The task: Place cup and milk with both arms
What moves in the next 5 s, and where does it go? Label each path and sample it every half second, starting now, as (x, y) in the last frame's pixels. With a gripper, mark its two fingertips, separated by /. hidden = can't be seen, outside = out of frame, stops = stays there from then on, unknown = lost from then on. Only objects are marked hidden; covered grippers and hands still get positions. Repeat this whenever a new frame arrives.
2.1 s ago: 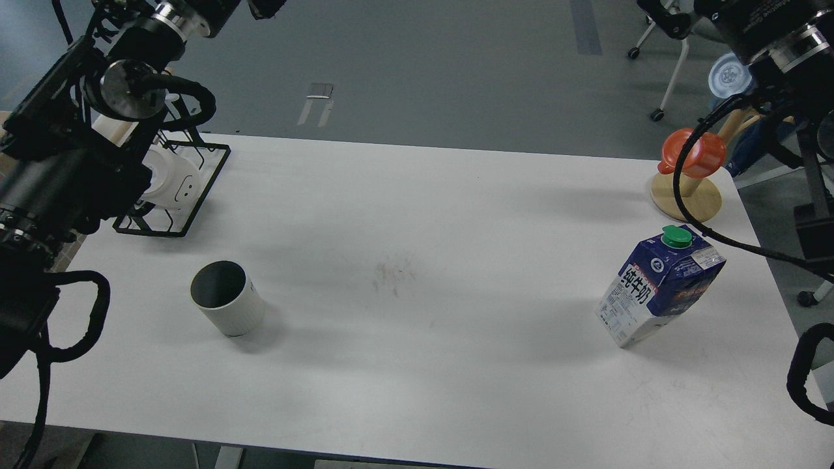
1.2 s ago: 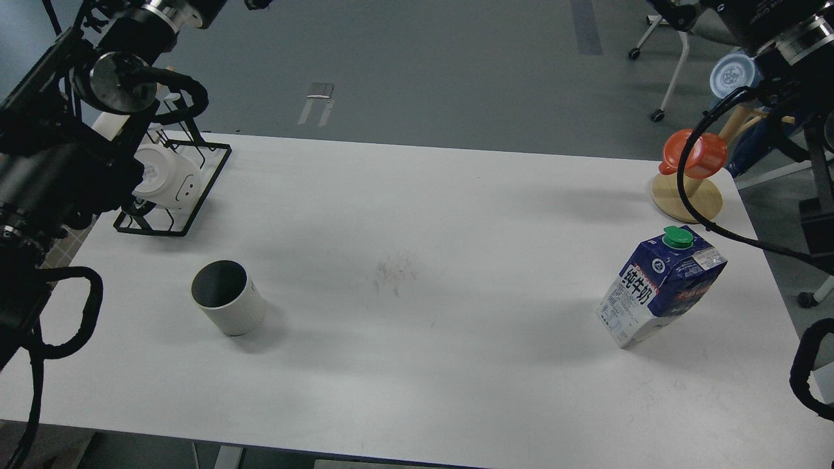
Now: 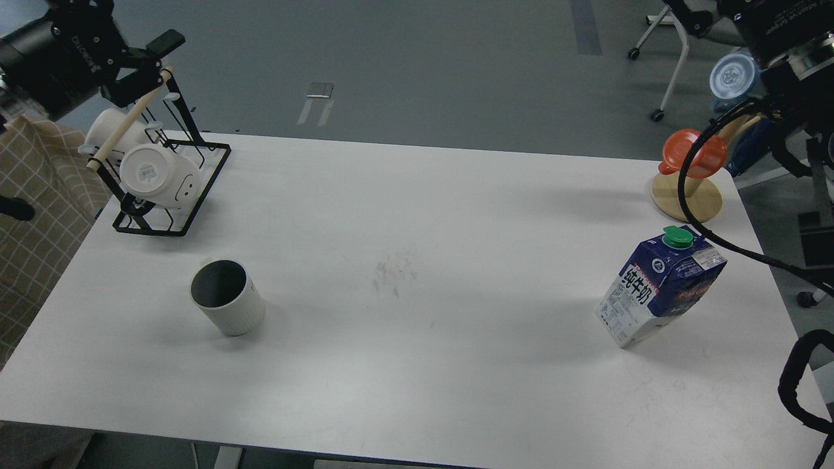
white mug with HOME lettering: (228, 297) (228, 297) (228, 297) (231, 296) (244, 289) (250, 270) (324, 202) (411, 239) (430, 286) (391, 315) (406, 339)
robot's left gripper: outside/(180, 30) (230, 99)/(198, 118) (277, 273)/(238, 251) (258, 302)/(224, 284) (255, 317)/(252, 315) (252, 299)/(252, 299) (288, 232)/(288, 232) (402, 263)/(402, 263) (416, 313)/(416, 313) (367, 338)/(367, 338) (389, 360)/(389, 360)
robot's right gripper: outside outside outside outside outside outside outside outside/(784, 0) outside/(778, 14) outside/(773, 31) outside/(771, 40)

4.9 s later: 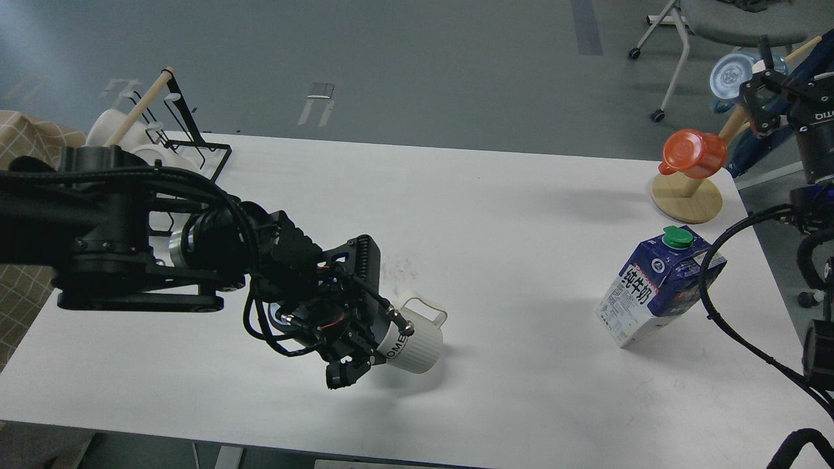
white mug with HOME lettering: (408, 339) (400, 342) (404, 331) (410, 310) (405, 312) stops
robot's left gripper: (381, 359)/(381, 359) (380, 350)/(380, 350) (383, 352)/(383, 352) (388, 328)/(388, 328) (379, 333)/(389, 309) (415, 328)/(430, 282) outside outside outside outside outside
robot's right gripper: outside/(774, 39) outside/(764, 44) outside/(762, 50) outside/(760, 55) outside/(766, 64) outside/(765, 66) outside/(774, 71) outside/(805, 126) outside/(813, 261) (742, 313)/(676, 323) (729, 284)/(665, 296)

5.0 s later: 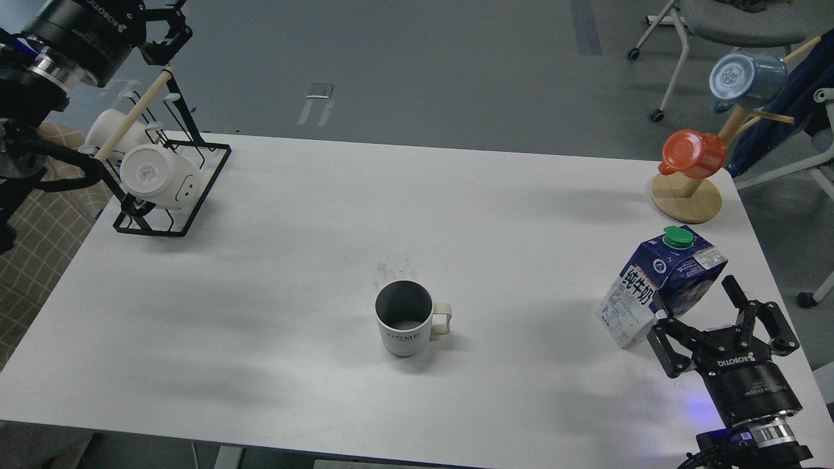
blue and white milk carton with green cap: (661, 287) (661, 283) (650, 266) (574, 239) (506, 258) (480, 271) (479, 272) (481, 280) stops
robot's right gripper: (729, 284)/(664, 295) (701, 265)/(642, 276) (667, 248)/(631, 256) (586, 204)/(548, 220) (514, 240)/(482, 262) (496, 259)/(458, 289) (502, 263)/(456, 300) (520, 306)/(474, 340) (597, 280)/(546, 307) (675, 172)/(613, 206) outside

